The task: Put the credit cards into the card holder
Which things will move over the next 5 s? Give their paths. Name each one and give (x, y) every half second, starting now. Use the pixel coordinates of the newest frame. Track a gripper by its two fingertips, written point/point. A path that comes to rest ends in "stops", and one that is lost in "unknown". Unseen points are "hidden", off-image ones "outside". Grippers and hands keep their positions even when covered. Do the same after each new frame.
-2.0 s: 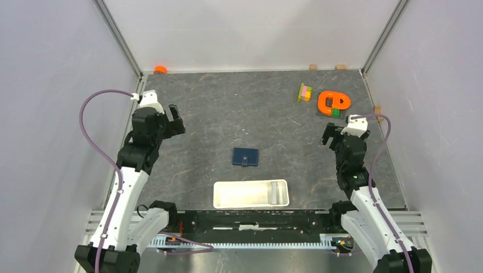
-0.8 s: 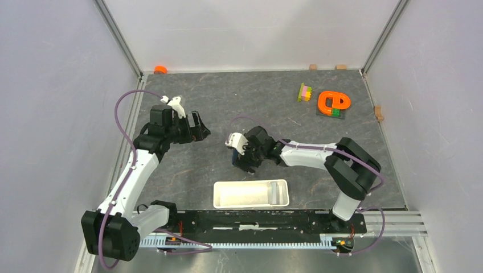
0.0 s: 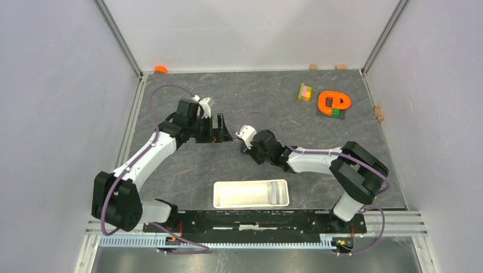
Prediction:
blue card holder: (251, 150) (254, 152) (250, 150) (248, 144) (248, 138) (246, 137) (246, 136) (247, 135) (246, 142) (240, 150) (238, 154)
robot's left gripper: (215, 140)/(231, 139) (228, 141)/(241, 137) (237, 150)/(247, 143) (246, 143)/(246, 143) (243, 139)/(243, 139) (242, 136)/(242, 136) (244, 134)/(244, 134) (245, 134)/(245, 134) (243, 140)/(243, 140) (237, 151)/(237, 151) (225, 156)/(239, 150)
robot's right gripper: (252, 152)/(252, 152) (257, 157)/(257, 157) (251, 156)/(251, 156) (249, 152)/(255, 146) (248, 143)/(252, 138) (247, 149)/(251, 145) (247, 147)/(250, 143) (247, 142)/(247, 142) (242, 154)/(242, 154) (253, 148)/(267, 141) (256, 153)/(269, 150)

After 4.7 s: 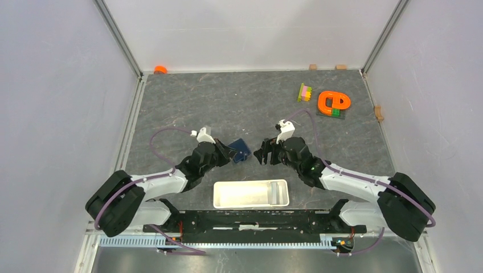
blue card holder: (239, 151) (237, 156) (239, 157) (245, 158) (250, 158) (249, 159) (248, 158) stops
robot's left gripper: (235, 150)/(236, 150) (218, 152)/(234, 147) (223, 152)/(239, 150) (240, 161)/(253, 158) (232, 158)/(247, 155) (230, 160)/(245, 157) (230, 161)/(245, 158) (237, 159)/(251, 157) stops
robot's right gripper: (255, 152)/(269, 148) (255, 155)/(268, 153) (256, 155)/(268, 153) (260, 153)/(273, 151) (249, 158)/(263, 153) (250, 157)/(260, 154) (257, 150)/(257, 150) stops

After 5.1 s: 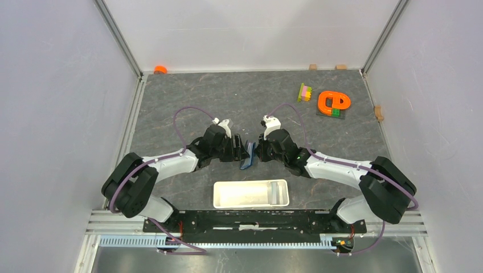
robot's left gripper: (237, 156)/(249, 156) (240, 155)/(251, 155) (236, 155)/(248, 155) (228, 156)/(240, 156) stops
robot's right gripper: (255, 150)/(255, 150) (255, 150)/(255, 150) (255, 150)/(255, 150) (257, 149)/(257, 149) (264, 148)/(264, 148) (268, 147)/(280, 144) (251, 149)/(267, 142) (245, 153)/(261, 144) (257, 156)/(274, 148) (274, 150)/(292, 145) (245, 145)/(254, 140)

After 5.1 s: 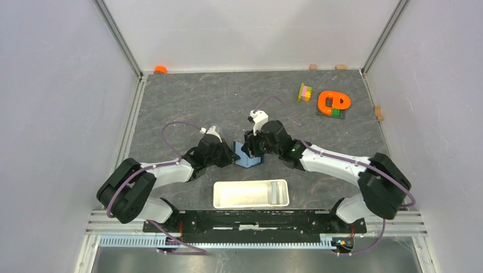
robot's right gripper: (242, 148)/(249, 144) (255, 156)/(261, 153) (261, 154)/(271, 149) (265, 166)/(280, 160) (266, 186)/(280, 183) (265, 194)/(279, 191) (264, 196)/(276, 193) (266, 194)/(275, 192) (266, 192)/(273, 190) (265, 195)/(277, 191) (267, 194)/(280, 190)

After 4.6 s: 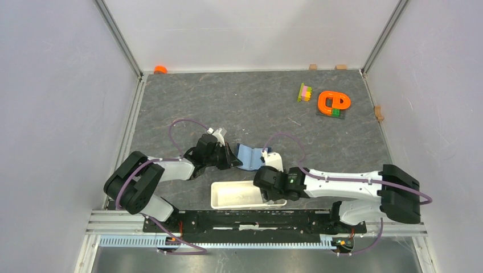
robot's right gripper: (264, 196)/(278, 192) (268, 193)/(281, 189) (271, 190)/(281, 187) (267, 191)/(278, 187) (269, 195)/(281, 190) (273, 192)/(284, 188) (275, 190)/(283, 187) (275, 194)/(284, 190) (274, 195)/(284, 190) (278, 192)/(283, 190) (279, 191)/(282, 190)

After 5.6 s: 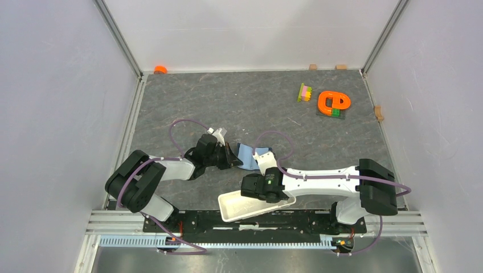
robot's right gripper: (280, 190)/(283, 190) (281, 192)/(284, 191) (281, 193)/(290, 189) stops

